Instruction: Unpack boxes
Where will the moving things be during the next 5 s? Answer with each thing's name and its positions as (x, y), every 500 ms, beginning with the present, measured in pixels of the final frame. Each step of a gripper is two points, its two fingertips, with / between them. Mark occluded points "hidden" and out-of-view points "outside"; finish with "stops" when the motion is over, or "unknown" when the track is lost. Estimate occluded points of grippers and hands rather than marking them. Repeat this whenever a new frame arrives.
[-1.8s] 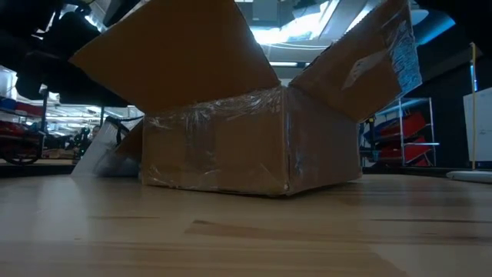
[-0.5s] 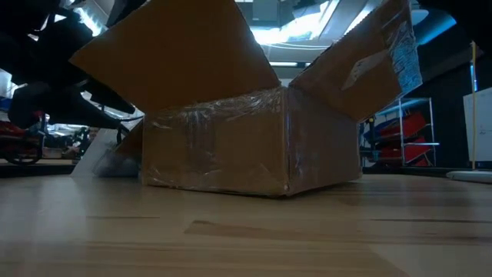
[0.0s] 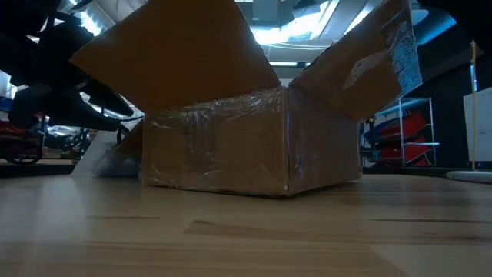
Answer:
left gripper: (123, 128)/(134, 115) (124, 128)/(134, 114) (127, 129)/(134, 115) (129, 131)/(133, 118) (128, 131)/(130, 123) (129, 131)/(129, 127) (131, 129)/(131, 125) (133, 127)/(133, 123) (135, 124)/(136, 121) (140, 122)/(141, 119) (143, 120)/(144, 117)
right gripper: outside outside outside outside outside outside outside outside (190, 90)/(206, 94) (185, 95)/(201, 99) (181, 96)/(197, 100)

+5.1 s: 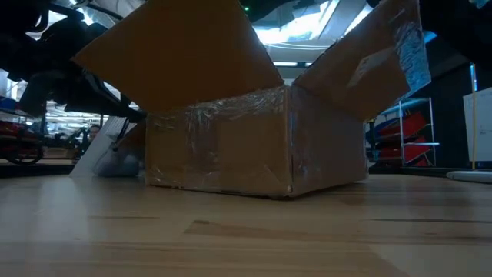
open cardboard box: (252, 112) (252, 112) (254, 111) (256, 111) (257, 111) (258, 111) (257, 109) (253, 100) (221, 84) (213, 85) (239, 104)
bubble wrap pouch: (115, 147) (114, 146) (112, 147) (110, 148) (110, 148) (109, 148) (109, 148) (109, 148) (105, 148) (101, 148) (106, 148)
left gripper: (144, 120)/(145, 117) (144, 118)/(145, 115) (140, 119)/(141, 116) (138, 121)/(139, 118) (139, 121)/(140, 118) (140, 121)/(141, 118) (141, 122)/(142, 119) (143, 123)/(144, 120) (136, 123)/(137, 120) (132, 121)/(133, 118) (132, 117)/(133, 114)
right gripper: (181, 96)/(196, 100) (177, 92)/(192, 96) (167, 86)/(183, 90) (160, 82)/(175, 86) (161, 90)/(176, 94) (161, 98)/(176, 102) (163, 105)/(177, 109) (169, 112)/(181, 115) (181, 95)/(188, 98) (180, 90)/(188, 93) (177, 95)/(188, 99)

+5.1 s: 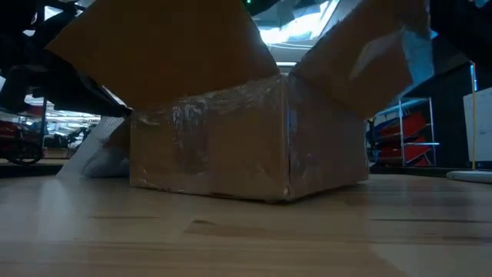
open cardboard box: (244, 108) (245, 108) (245, 108) (250, 107) (254, 107) stops
bubble wrap pouch: (107, 148) (107, 147) (107, 145) (105, 141) (105, 135) (106, 128) (108, 124) (113, 122) stops
left gripper: (132, 116)/(133, 113) (131, 114)/(131, 111) (129, 109)/(130, 106) (129, 101)/(130, 98) (125, 88)/(125, 85) (126, 73)/(126, 70) (128, 68)/(129, 64) (138, 66)/(139, 63) (143, 64)/(144, 61) stops
right gripper: (177, 96)/(188, 100) (173, 84)/(188, 88) (173, 81)/(188, 85) (177, 73)/(192, 77) (177, 69)/(192, 73) (177, 66)/(192, 70) (177, 65)/(192, 69) (177, 65)/(192, 69) (177, 67)/(192, 71) (175, 72)/(190, 75) (171, 75)/(186, 79)

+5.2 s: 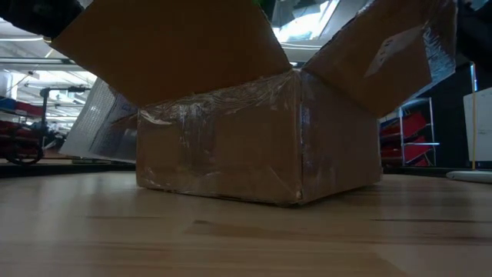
bubble wrap pouch: (114, 119) (115, 121) (115, 122) (122, 128) (128, 134) (129, 135) (131, 137) (131, 137) (131, 133) stops
left gripper: (142, 65)/(143, 62) (139, 66)/(140, 63) (138, 66)/(139, 63) (140, 74)/(141, 70) (142, 81)/(143, 78) (144, 86)/(145, 83) (146, 89)/(147, 86) stops
right gripper: (169, 77)/(184, 81) (166, 82)/(179, 86) (163, 87)/(175, 91) (159, 95)/(170, 99) (155, 104)/(165, 108) (151, 112)/(160, 116) (148, 118)/(157, 122) (145, 123)/(154, 127) stops

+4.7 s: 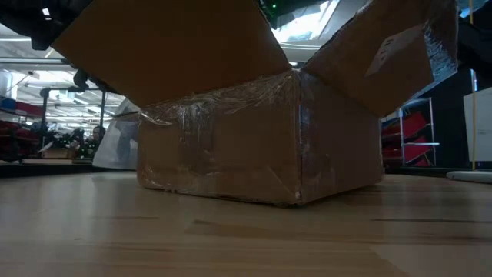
bubble wrap pouch: (132, 132) (131, 132) (135, 136) (137, 136) (140, 136) (142, 138) (142, 145) (136, 155) stops
left gripper: (149, 89)/(150, 86) (148, 94)/(148, 91) (146, 107)/(148, 104) (149, 110)/(151, 107) (152, 112)/(154, 110) (151, 118)/(154, 115) (144, 127)/(147, 125) (120, 150)/(124, 149) (121, 155)/(126, 153) (133, 139)/(140, 134) (146, 119)/(155, 109)
right gripper: (146, 125)/(155, 129) (145, 126)/(154, 130) (145, 131)/(154, 135) (147, 134)/(155, 137) (149, 137)/(156, 140) (149, 142)/(156, 145) (148, 151)/(154, 153) (145, 157)/(151, 159) stops

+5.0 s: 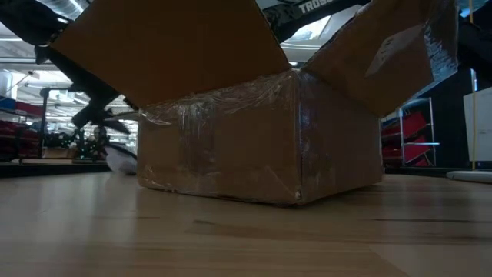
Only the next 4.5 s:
bubble wrap pouch: (138, 158) (137, 158) (134, 159) (130, 163) (127, 165) (127, 165) (127, 165) (131, 165) stops
left gripper: (146, 119)/(155, 109) (147, 129)/(157, 120) (149, 135)/(160, 126) (154, 135)/(164, 127) (160, 135)/(170, 127) (166, 131)/(176, 123) (165, 135)/(175, 127) (177, 104)/(188, 96) (173, 88)/(184, 81) (173, 81)/(184, 73)
right gripper: (148, 158)/(153, 159) (148, 158)/(153, 159) (148, 158)/(153, 160) (149, 159)/(154, 160) (154, 158)/(161, 160) (161, 154)/(170, 156) (163, 152)/(173, 155) (192, 119)/(204, 123) (208, 92)/(219, 96) (211, 85)/(223, 88)

